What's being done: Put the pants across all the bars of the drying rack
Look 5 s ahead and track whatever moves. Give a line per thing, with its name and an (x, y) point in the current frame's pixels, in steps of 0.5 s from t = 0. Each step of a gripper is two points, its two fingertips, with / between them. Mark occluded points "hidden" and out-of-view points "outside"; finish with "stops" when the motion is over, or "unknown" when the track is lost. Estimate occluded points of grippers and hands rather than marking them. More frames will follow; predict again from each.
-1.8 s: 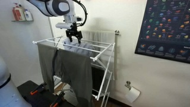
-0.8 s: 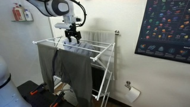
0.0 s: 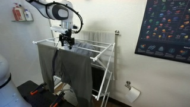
olive green pants: (68, 70) (68, 70) (68, 70) (69, 70) (69, 70) (68, 70) (66, 68) (63, 64) (61, 60) (60, 52) (61, 44)
gripper: (71, 49)/(63, 46) (68, 53)/(60, 50) (65, 56)/(58, 53) (63, 57)/(60, 55) (63, 55)/(62, 55) (65, 51)/(64, 51) (63, 46)/(63, 46) (63, 37)/(62, 37) (63, 30)/(63, 30) (64, 23)/(63, 23) (65, 9)/(64, 9)

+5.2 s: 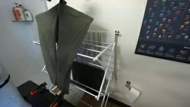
olive green pants: (61, 40) (67, 36) (69, 40) (69, 47) (68, 47) (67, 46) (68, 43) (66, 45) (65, 51) (65, 53) (64, 53)
gripper: (66, 4)/(66, 3) outside (80, 2)/(79, 1) (79, 14)/(79, 14) (78, 16)/(78, 16) (77, 12)/(77, 11) (79, 7)/(78, 6) (75, 12)/(74, 11) (66, 23)/(66, 23) (67, 26)/(66, 26) (64, 31)/(63, 31)

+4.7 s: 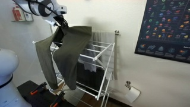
olive green pants: (64, 53) (64, 53) (63, 54) (63, 55) (63, 57) (62, 59) (61, 60) (61, 61) stops
gripper: (66, 29)/(65, 28) (62, 32)/(62, 32) (57, 33)/(56, 32) (53, 36)/(52, 35) (55, 41)/(54, 41) (58, 42)/(54, 40) (60, 31)/(54, 26) (68, 28)/(62, 25) (75, 38)/(69, 35) (75, 42)/(70, 40) (73, 41)/(72, 41)

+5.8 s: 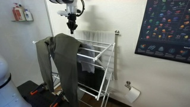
gripper: (72, 34)/(72, 34) (69, 35)/(66, 34) (69, 38)/(68, 38) (69, 37)/(69, 37) (68, 30)/(68, 30) (70, 33)/(67, 32) (73, 38)/(67, 36) (70, 39)/(64, 37) (67, 38)/(61, 36) (65, 39)/(62, 38) (64, 38)/(64, 38)

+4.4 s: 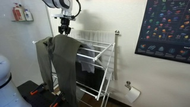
olive green pants: (59, 63) (59, 63) (60, 61) (60, 57) (61, 54) (64, 50) (63, 49) (61, 48) (62, 49) (64, 51) (69, 53)
gripper: (66, 38)/(61, 38) (64, 38)/(63, 38) (64, 35)/(64, 35) (66, 28)/(66, 28) (72, 23)/(72, 22) (76, 18)/(75, 18) (74, 15)/(74, 14) (71, 9)/(71, 9) (72, 11)/(72, 11) (79, 17)/(79, 17) (85, 19)/(85, 19)

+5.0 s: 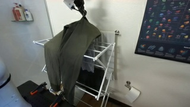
olive green pants: (69, 53) (71, 55) (74, 57) (75, 59) (77, 60) (78, 61) stops
gripper: (85, 19)/(85, 19) (87, 19)/(87, 19) (92, 23)/(92, 23) (96, 28)/(96, 28) (98, 32)/(97, 32) (98, 37)/(98, 37) (98, 36)/(95, 33) (92, 26)/(88, 23) (86, 33)/(82, 30) (83, 35)/(81, 34) (82, 34)/(81, 34)

